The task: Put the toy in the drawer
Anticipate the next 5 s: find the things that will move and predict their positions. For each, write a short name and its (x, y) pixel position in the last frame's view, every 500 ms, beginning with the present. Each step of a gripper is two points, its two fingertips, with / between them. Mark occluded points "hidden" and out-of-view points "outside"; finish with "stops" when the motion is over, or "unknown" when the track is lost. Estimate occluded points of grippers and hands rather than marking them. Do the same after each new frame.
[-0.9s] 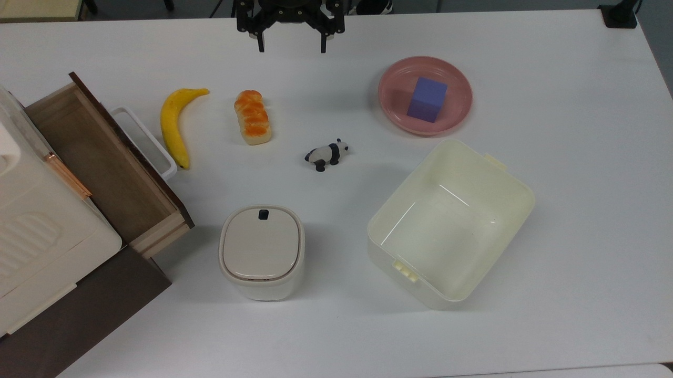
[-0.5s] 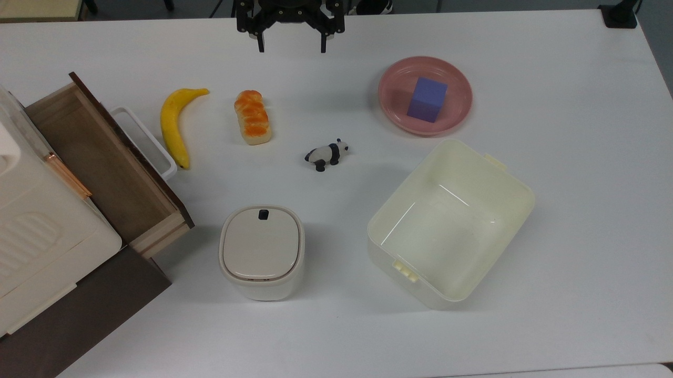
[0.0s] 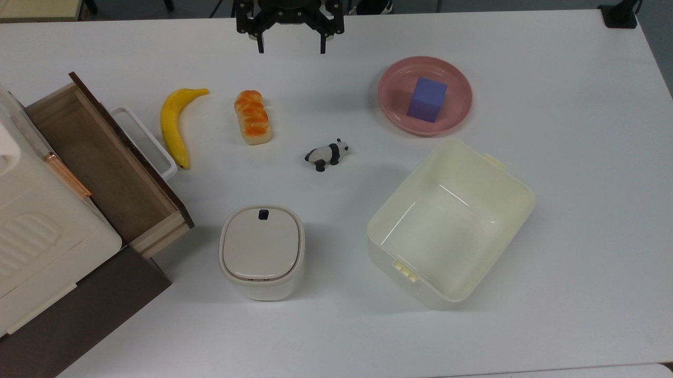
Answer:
toy panda: (327, 155) (327, 155) (327, 155) (327, 155) (327, 155) (327, 155) (327, 154) (327, 153) (328, 151) (316, 141) (276, 126)
gripper: (263, 49)/(319, 50) (270, 56)/(325, 58) (281, 65)/(332, 77) (296, 108)/(337, 128) (302, 135)/(337, 159) (307, 142)/(337, 164) (314, 151)/(336, 167) (317, 154)/(333, 165) (318, 155)/(335, 166) (311, 146)/(332, 154) (270, 136)/(294, 143)

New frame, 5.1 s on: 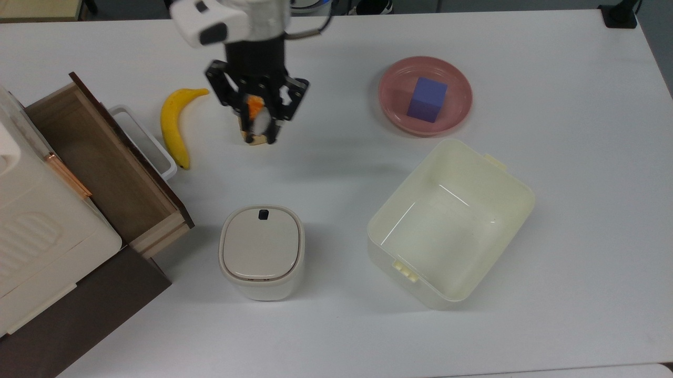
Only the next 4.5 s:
toy panda: (262, 122) (172, 104) (102, 112) (99, 155) (131, 203) (141, 210) stops
gripper: (251, 129)/(276, 135) (154, 114)/(183, 118) (87, 125)/(119, 124) (67, 152)/(103, 149) (66, 153)/(115, 149) (158, 159)/(204, 159) (217, 104)/(273, 106) (236, 66)/(296, 68) (234, 57)/(293, 61) (235, 48)/(294, 53)

